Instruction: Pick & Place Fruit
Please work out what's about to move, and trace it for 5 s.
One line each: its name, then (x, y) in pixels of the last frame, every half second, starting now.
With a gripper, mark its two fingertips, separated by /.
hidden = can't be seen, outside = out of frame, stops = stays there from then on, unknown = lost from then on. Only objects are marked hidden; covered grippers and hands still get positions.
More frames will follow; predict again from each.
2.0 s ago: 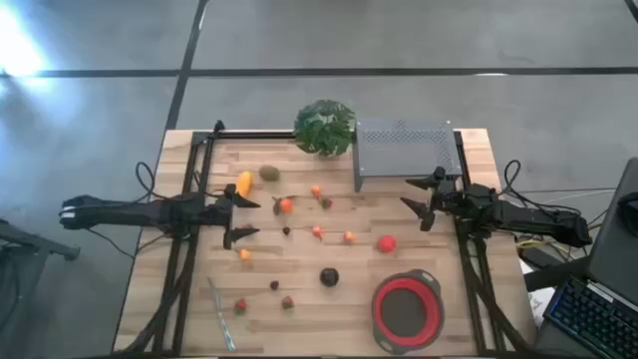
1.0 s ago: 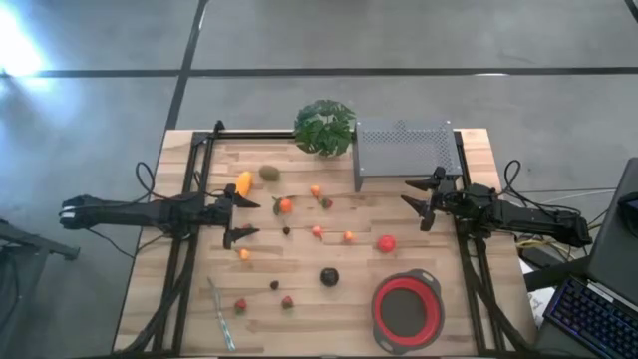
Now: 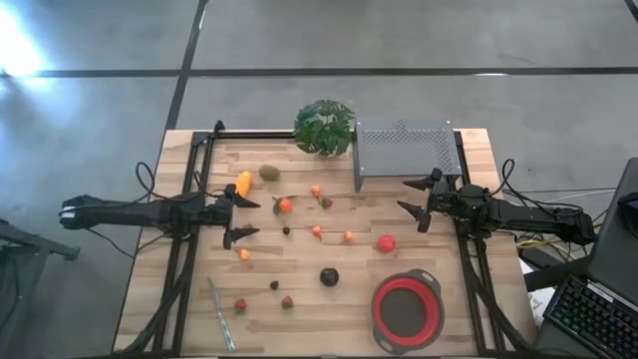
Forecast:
robot's right gripper: (397, 201)/(402, 183) (404, 186)/(412, 165) (419, 175)/(424, 158) (422, 176)/(424, 159) (408, 188)/(411, 175) (403, 220)/(404, 208) (403, 255)/(402, 245) (405, 273)/(404, 261) (403, 279)/(402, 265) (401, 281)/(400, 270) (402, 283)/(402, 275)

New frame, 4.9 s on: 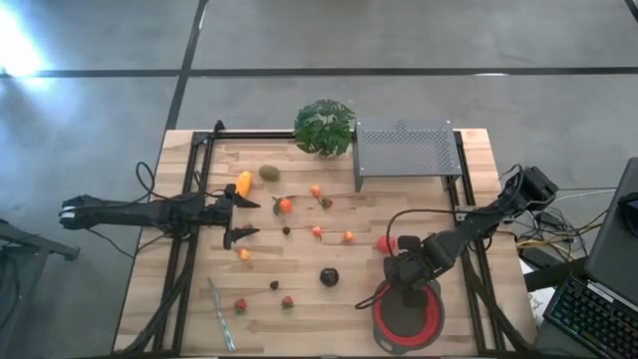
red and gray colander: (408, 311) (403, 302) (399, 292) (391, 230) (387, 160) (385, 132) (385, 130) (388, 130) stops
robot's right gripper: (402, 283)/(401, 274) (404, 281)/(404, 280) (405, 264)/(405, 263) (408, 203)/(408, 203) (411, 141)/(412, 140) (408, 122)/(408, 122) (406, 121)/(407, 121) (413, 123)/(414, 123) (412, 122)/(414, 122) (408, 120)/(414, 118) (410, 101)/(417, 97)

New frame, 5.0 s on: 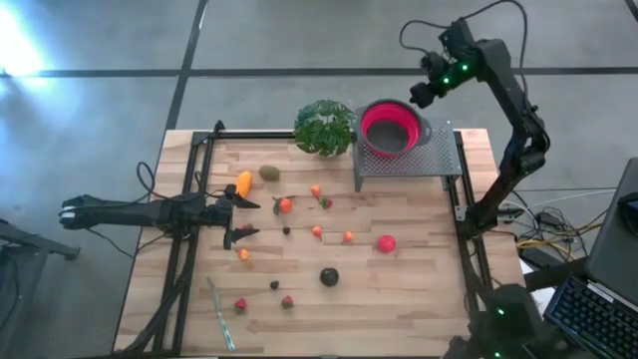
robot's right gripper: (410, 101)/(417, 97) (404, 109)/(408, 101) (407, 152)/(410, 135) (401, 197)/(401, 177) (401, 227)/(402, 205) (397, 240)/(400, 218) (391, 245)/(393, 222) (387, 250)/(390, 227) (383, 253)/(385, 231) (384, 254)/(386, 232) (384, 254)/(385, 237)

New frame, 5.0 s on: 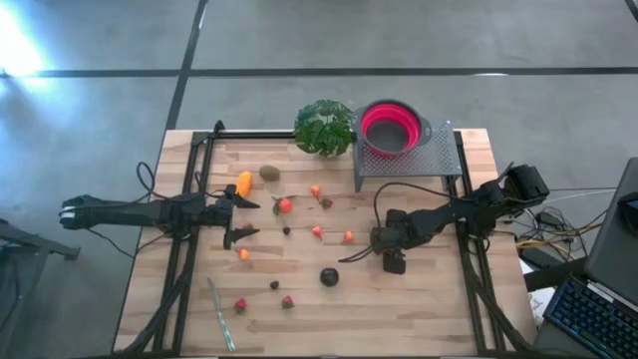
robot's right gripper: (384, 254)/(385, 237) (384, 254)/(385, 236) (381, 249)/(380, 231) (383, 209)/(385, 190) (394, 146)/(402, 128) (393, 127)/(402, 114) (387, 132)/(395, 119) (386, 133)/(394, 122) (391, 122)/(399, 110) (396, 146)/(401, 132) (393, 182)/(394, 169)

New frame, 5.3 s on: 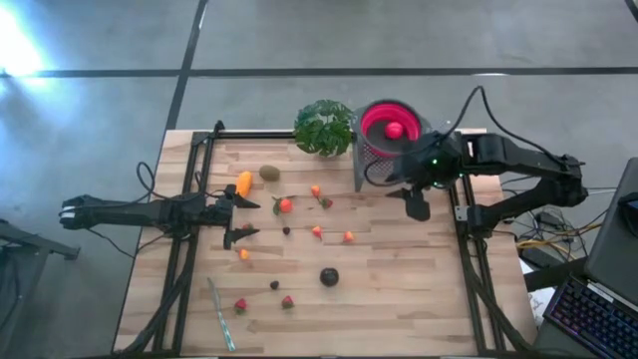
robot's right gripper: (386, 196)/(385, 184) (377, 212)/(376, 202) (369, 226)/(367, 214) (361, 237)/(358, 225) (353, 245)/(350, 231) (350, 243)/(346, 227) (348, 241)/(345, 227) (349, 243)/(345, 228) (347, 244)/(345, 231) (347, 244)/(345, 233) (347, 243)/(346, 236)

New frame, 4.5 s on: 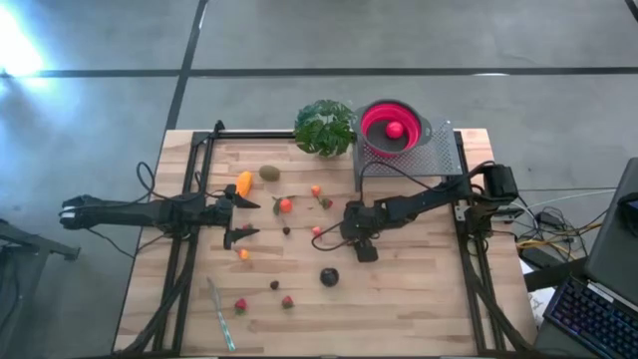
small orange-red cherry: hidden hidden hidden (357, 189) (369, 150) hidden hidden hidden (382, 125) stops
robot's right gripper: (347, 244)/(345, 233) (347, 243)/(346, 236) (348, 243)/(346, 235) (351, 216)/(351, 208) (366, 149)/(369, 141) (382, 118)/(386, 112) (381, 126)/(386, 120) (382, 126)/(389, 117) (386, 121)/(393, 110) (397, 124)/(402, 115) (406, 175)/(406, 171)

